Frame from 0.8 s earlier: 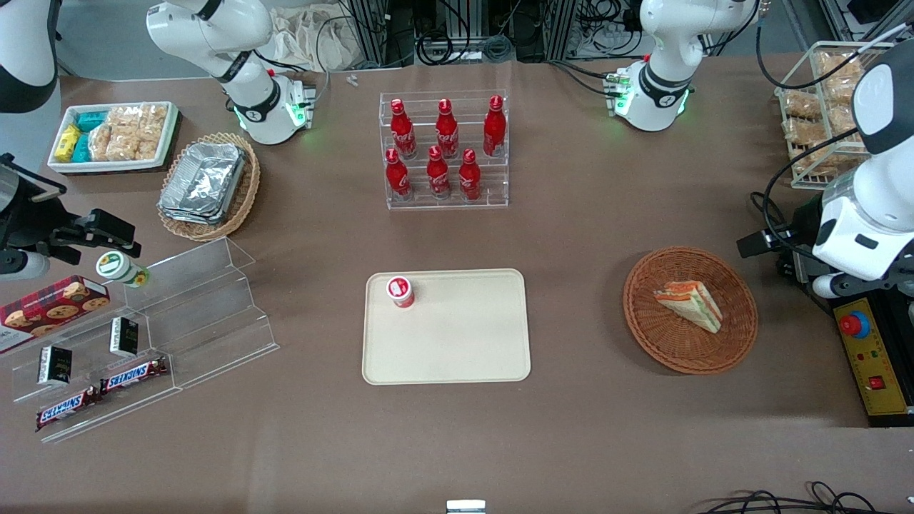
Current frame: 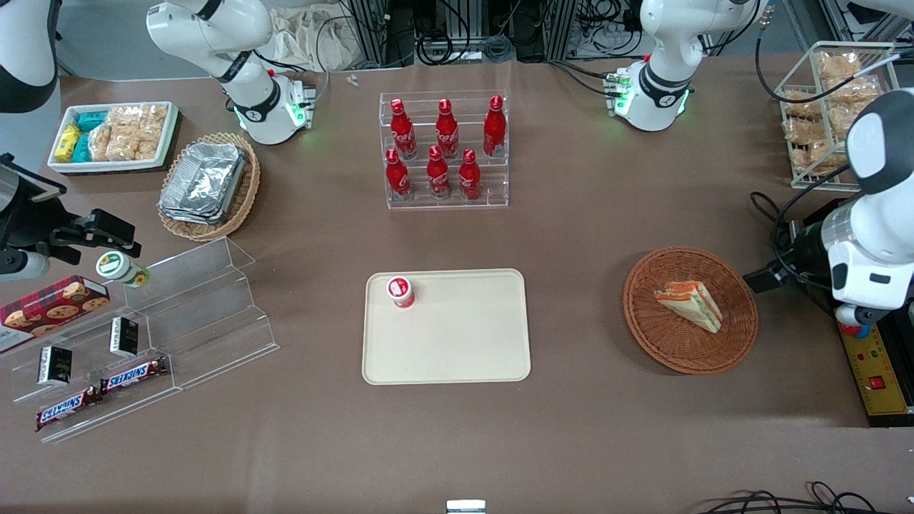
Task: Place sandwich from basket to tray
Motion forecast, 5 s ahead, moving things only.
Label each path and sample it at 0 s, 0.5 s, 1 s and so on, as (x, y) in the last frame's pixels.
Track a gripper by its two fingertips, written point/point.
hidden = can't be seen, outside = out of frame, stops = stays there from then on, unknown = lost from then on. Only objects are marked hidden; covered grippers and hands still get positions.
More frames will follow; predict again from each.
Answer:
wrapped triangular sandwich: (691, 304) (691, 304) (691, 304) (691, 304) (692, 304) (709, 305) (725, 305) (672, 296) (601, 293) (547, 304) (501, 312)
gripper: (748, 285)/(788, 256) (722, 315)/(739, 277) (702, 319)/(714, 282) (694, 317)/(707, 281) (689, 313)/(701, 277) (689, 307)/(694, 291) (714, 307)/(717, 299) (699, 285)/(707, 278) (560, 287)/(569, 284) (500, 299)/(508, 298) (497, 300)/(505, 299)

